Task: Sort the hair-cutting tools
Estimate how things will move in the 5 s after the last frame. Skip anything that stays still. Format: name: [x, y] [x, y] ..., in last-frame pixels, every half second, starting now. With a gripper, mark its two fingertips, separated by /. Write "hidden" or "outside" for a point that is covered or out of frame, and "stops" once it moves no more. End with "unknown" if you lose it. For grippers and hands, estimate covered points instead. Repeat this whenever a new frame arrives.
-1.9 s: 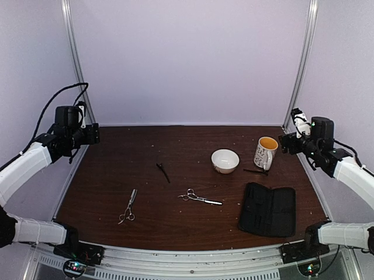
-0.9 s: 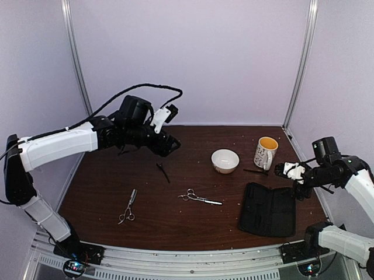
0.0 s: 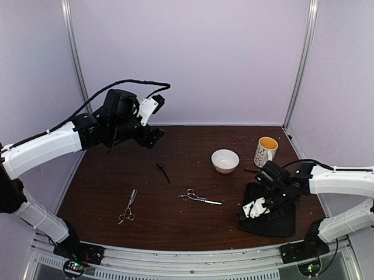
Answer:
black zip tool case: [268, 210] [263, 211] [259, 211] stops
robot's left gripper: [147, 119]/[164, 134] [145, 118]/[162, 133] [148, 121]/[164, 136] [161, 146]/[170, 159] [159, 162]/[167, 176] [164, 169]/[170, 182] [180, 186]/[181, 196] [186, 190]/[186, 197] [188, 195]/[188, 199] [187, 195]/[187, 201] [194, 189]/[194, 195]
robot's right gripper: [258, 217]/[256, 213] [235, 215]/[234, 214] [235, 195]/[235, 192] [256, 200]/[257, 189] [263, 198]/[266, 184] [261, 203]/[263, 190] stops

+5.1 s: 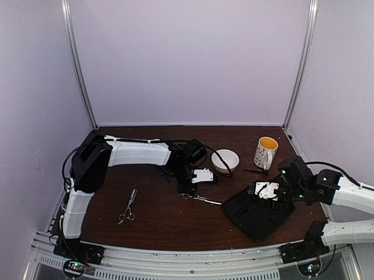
silver cutting scissors: [199, 198] [196, 198] [179, 205] [178, 206] [178, 206] [178, 206] [176, 204] [173, 200] [170, 197] [167, 195] [164, 194]
robot's left gripper: [193, 188]/[193, 195] [189, 189]/[189, 197] [170, 201]/[170, 205] [168, 192]/[169, 199] [170, 196]/[171, 200] [169, 199]/[170, 204] [169, 202]/[169, 204] [165, 192]/[165, 194] [160, 192]/[160, 194] [156, 190]/[156, 191] [153, 194]/[154, 195]
robot's right gripper: [261, 203]/[263, 190] [261, 203]/[263, 190] [263, 203]/[265, 189] [277, 216]/[276, 204] [278, 218]/[277, 205] [277, 218]/[276, 205] [279, 217]/[277, 205] [288, 227]/[282, 215] [273, 223]/[272, 223] [273, 228]/[267, 220] [272, 235]/[266, 228]

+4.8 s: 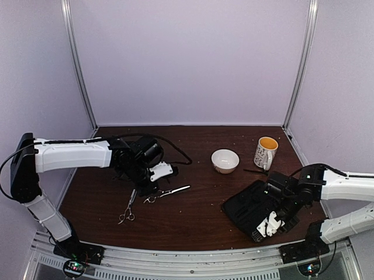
black zip tool case: [258, 211] [257, 211] [248, 221] [230, 219] [226, 218] [226, 218] [226, 218] [226, 219] [226, 218] [226, 213] [226, 212]
silver cutting scissors: [165, 193] [163, 195] [158, 191] [154, 190] [167, 201] [183, 214] [187, 227] [187, 232] [194, 230] [199, 228] [207, 227]
robot's left gripper: [155, 191]/[155, 192] [153, 194]/[153, 195] [148, 190]/[149, 191] [143, 187]/[144, 188] [153, 194]/[154, 195] [174, 209]/[174, 211] [179, 222]/[179, 224] [179, 228]/[179, 229] [185, 225]/[185, 226] [190, 225]/[190, 226] [199, 222]/[200, 223]
robot's right gripper: [273, 233]/[267, 225] [266, 236]/[265, 235] [237, 248]/[237, 247] [211, 245]/[210, 243] [235, 228]/[229, 217] [250, 200]/[249, 192] [241, 195]/[241, 188] [239, 194]/[240, 189] [240, 190]/[240, 189] [240, 183]/[240, 182] [240, 183]/[240, 182]

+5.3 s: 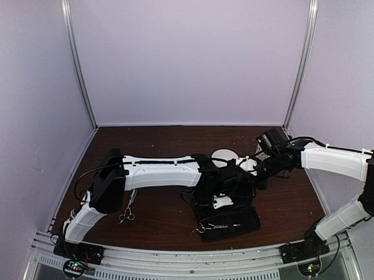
silver cutting scissors: [213, 227] [229, 227] [235, 227] stops
silver thinning shears: [129, 208] [129, 208] [129, 208] [129, 208] [129, 208] [129, 208] [129, 208] [129, 208] [129, 208] [138, 211] [152, 216]
robot's left gripper: [205, 225]/[206, 226] [220, 225]/[221, 226] [228, 226]/[229, 227] [229, 229]/[230, 230] [228, 230]/[229, 230] [226, 228]/[230, 231] [212, 211]/[219, 219] [142, 197]/[157, 208] [120, 206]/[140, 212] [132, 209]/[149, 212] [154, 214]/[171, 219]
robot's right gripper: [240, 183]/[240, 183] [240, 183]/[240, 183] [240, 183]/[240, 182] [240, 183]/[240, 183] [240, 183]/[240, 183] [240, 183]/[240, 183] [242, 186]/[243, 178] [249, 180]/[251, 168] [247, 188]/[249, 177] stops

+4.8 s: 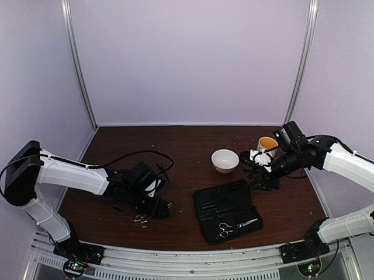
robot's left gripper: [153, 212]/[169, 215] [154, 210]/[160, 213] [175, 217]/[176, 217] [167, 204]/[167, 204] [146, 197]/[147, 198] [133, 216]/[134, 216] [139, 231]/[139, 231] [163, 227]/[163, 228] [150, 176]/[159, 182] [129, 134]/[142, 138] [102, 119]/[117, 122]
robot's right gripper: [247, 188]/[248, 178] [247, 189]/[247, 180] [250, 184]/[251, 174] [249, 185]/[251, 175] [249, 186]/[251, 175] [249, 186]/[251, 175] [249, 186]/[251, 175] [250, 186]/[252, 175] [243, 188]/[245, 178] [187, 197]/[187, 190] [169, 208]/[170, 202]

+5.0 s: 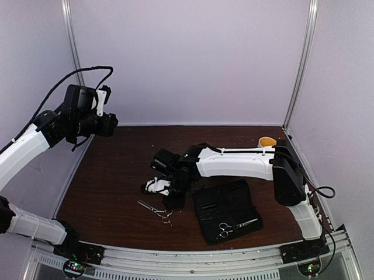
silver thinning shears: [157, 212] [157, 212] [159, 212] [168, 209] [211, 206] [256, 207] [266, 211] [267, 209] [264, 210] [262, 210] [259, 212]
robot's left gripper: [103, 120]/[117, 123] [104, 121]/[119, 124] [108, 123]/[122, 126] [109, 124]/[123, 127] [123, 131]/[131, 135] [182, 183]/[186, 195] [199, 202]/[202, 215] [194, 208]/[200, 218] [188, 211]/[198, 215] [190, 204]/[200, 206] [195, 204]/[203, 205]
robot's right gripper: [169, 209]/[170, 203] [169, 210]/[170, 205] [171, 211]/[172, 209] [177, 204]/[177, 204] [225, 203]/[224, 202] [268, 204]/[268, 203] [277, 203]/[277, 203] [275, 198]/[274, 198] [270, 199]/[269, 199] [267, 201]/[267, 200] [261, 203]/[260, 203]

